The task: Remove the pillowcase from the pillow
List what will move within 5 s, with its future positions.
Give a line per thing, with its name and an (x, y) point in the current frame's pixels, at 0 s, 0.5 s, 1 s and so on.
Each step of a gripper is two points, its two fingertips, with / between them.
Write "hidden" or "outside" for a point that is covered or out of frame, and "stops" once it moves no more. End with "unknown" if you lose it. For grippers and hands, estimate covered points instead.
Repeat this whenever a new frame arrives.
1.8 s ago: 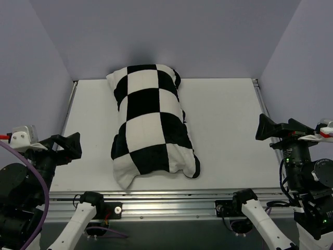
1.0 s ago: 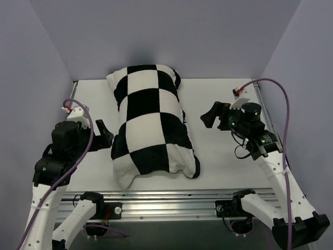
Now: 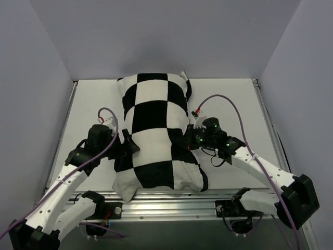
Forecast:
black and white checkered pillowcase: (158, 136) (162, 143) (164, 147) (170, 144) (176, 139) (178, 140) (175, 145) (160, 134) (143, 120) stops
robot's left gripper: (124, 153)/(139, 149) (126, 141)/(141, 136) (140, 130)/(154, 125) (156, 129)/(158, 128) (164, 126)/(176, 119) (118, 148)/(131, 140) (118, 142)/(134, 137) (130, 136)/(144, 127) (131, 109)/(148, 106) (158, 130)/(173, 141) (154, 127)/(167, 135)
robot's right gripper: (177, 143)/(177, 143) (184, 130)/(200, 129) (184, 122)/(196, 126) (182, 114)/(182, 114) (166, 99)/(166, 99) (133, 146)/(140, 141) (164, 128)/(183, 122) (186, 144)/(202, 144) (159, 115)/(175, 114) (193, 125)/(208, 129) (183, 135)/(196, 138)

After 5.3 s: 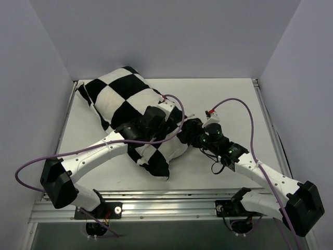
black and white checkered pillowcase: (139, 118) (139, 118) (140, 119) (144, 125) (144, 125) (144, 125) (142, 125) (137, 125) stops
white pillow: hidden hidden hidden (146, 125) (147, 126) (147, 126) (146, 126) (139, 124) stops
robot's left gripper: (150, 122)/(163, 129) (149, 120)/(158, 125) (151, 121)/(152, 121) (140, 117)/(140, 117) (140, 123)/(141, 123) (141, 123)/(142, 123) (141, 126)/(142, 126) (151, 124)/(165, 129) (175, 123)/(186, 130) (170, 124)/(183, 133) (177, 129)/(177, 129)
robot's right gripper: (178, 134)/(191, 137) (166, 130)/(179, 131) (167, 132)/(170, 132) (197, 146)/(197, 146) (191, 124)/(205, 128) (180, 127)/(194, 129) (199, 142)/(200, 142) (183, 137)/(183, 137) (181, 135)/(181, 135) (186, 138)/(186, 138) (191, 136)/(191, 136)

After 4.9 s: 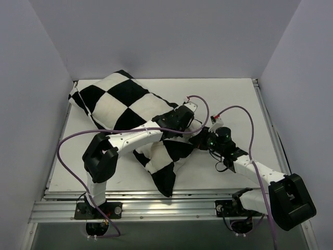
black and white checkered pillowcase: (137, 124) (134, 129) (125, 136) (132, 128) (138, 136) (150, 134) (164, 132) (176, 127) stops
white pillow: (139, 123) (135, 126) (128, 133) (136, 127) (143, 135) (155, 133) (170, 130) (180, 124) stops
robot's left gripper: (177, 129)/(177, 129) (165, 131)/(165, 131) (155, 133)/(155, 133) (180, 119)/(181, 119) (143, 127)/(161, 129) (124, 145)/(141, 141) (142, 117)/(158, 116) (123, 139)/(139, 137) (134, 144)/(136, 144) stops
robot's right gripper: (190, 139)/(190, 139) (199, 126)/(199, 126) (194, 141)/(194, 141) (174, 161)/(175, 160) (179, 150)/(196, 143) (171, 144)/(172, 144) (164, 157)/(164, 157) (168, 146)/(168, 146) (161, 148)/(167, 145) (144, 151)/(158, 140) (156, 143)/(157, 143)

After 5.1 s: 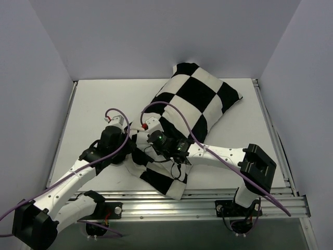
black and white checkered pillowcase: (176, 127) (183, 123) (185, 124) (187, 123) (187, 123) (157, 117) (148, 115) stops
white pillow: (180, 123) (184, 120) (186, 125) (185, 129) (184, 129) (160, 120) (152, 117) (152, 117) (152, 117) (154, 119) (161, 126)
robot's left gripper: (135, 145)/(135, 145) (128, 144)/(129, 144) (135, 144)/(136, 144) (119, 130)/(136, 126) (144, 140)/(160, 139) (146, 151)/(162, 154) (127, 143)/(142, 138) (130, 153)/(144, 147) (133, 156)/(147, 150) (146, 152)/(146, 152) (130, 135)/(130, 135)
robot's right gripper: (157, 142)/(157, 142) (175, 130)/(176, 130) (173, 139)/(173, 138) (178, 149)/(189, 142) (187, 136)/(201, 135) (167, 113)/(180, 109) (163, 139)/(179, 130) (154, 168)/(172, 159) (167, 154)/(168, 154) (167, 153)/(168, 153) (191, 151)/(191, 151)

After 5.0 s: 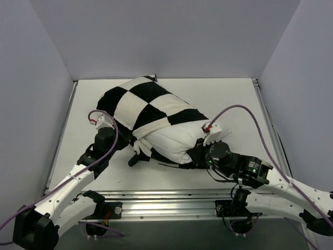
black and white checkered pillowcase: (149, 118) (149, 115) (152, 117) (152, 117) (152, 117) (151, 116) (147, 113) (141, 112) (136, 119) (131, 120) (130, 118)
white pillow: (161, 126) (162, 128) (160, 126) (160, 126) (160, 126) (159, 124) (156, 121) (161, 128) (163, 138) (159, 130) (157, 129)
robot's left gripper: (131, 135)/(131, 135) (127, 137)/(134, 133) (140, 119)/(156, 120) (175, 115)/(190, 126) (191, 119)/(198, 130) (192, 122)/(192, 123) (185, 110)/(185, 110) (168, 98)/(168, 99) (158, 101)/(172, 101) (135, 119)/(152, 118) (137, 158)/(150, 154)
robot's right gripper: (189, 151)/(190, 151) (181, 166)/(182, 165) (182, 141)/(198, 137) (209, 137)/(225, 141) (205, 135)/(218, 141) (193, 138)/(203, 144) (193, 134)/(194, 134) (201, 134)/(201, 134) (211, 144)/(211, 144) (201, 130)/(213, 132) (197, 120)/(214, 119)

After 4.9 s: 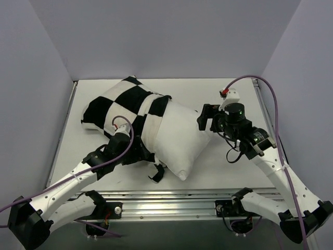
black and white checkered pillowcase: (130, 118) (130, 118) (130, 117) (132, 115) (146, 116) (149, 113) (148, 113) (148, 113) (146, 111) (138, 119) (142, 121)
white pillow: (157, 129) (158, 129) (158, 128) (160, 128) (169, 134) (171, 144) (172, 146) (172, 146) (167, 146) (168, 149) (183, 148)
robot's left gripper: (136, 158)/(150, 154) (147, 152)/(149, 151) (147, 151)/(148, 151) (133, 144)/(133, 144) (128, 126)/(128, 126) (111, 128)/(124, 122) (149, 99)/(167, 108) (178, 111)/(186, 121) (180, 116)/(180, 116) (159, 100)/(159, 100) (149, 94)/(149, 94)
robot's right gripper: (198, 120)/(215, 119) (171, 147)/(186, 136) (164, 156)/(179, 144) (180, 145)/(180, 145) (199, 146)/(199, 146) (166, 174)/(175, 165) (190, 130)/(207, 128) (197, 140)/(213, 140) (180, 146)/(192, 143) (188, 142)/(188, 142) (204, 142)/(204, 142)

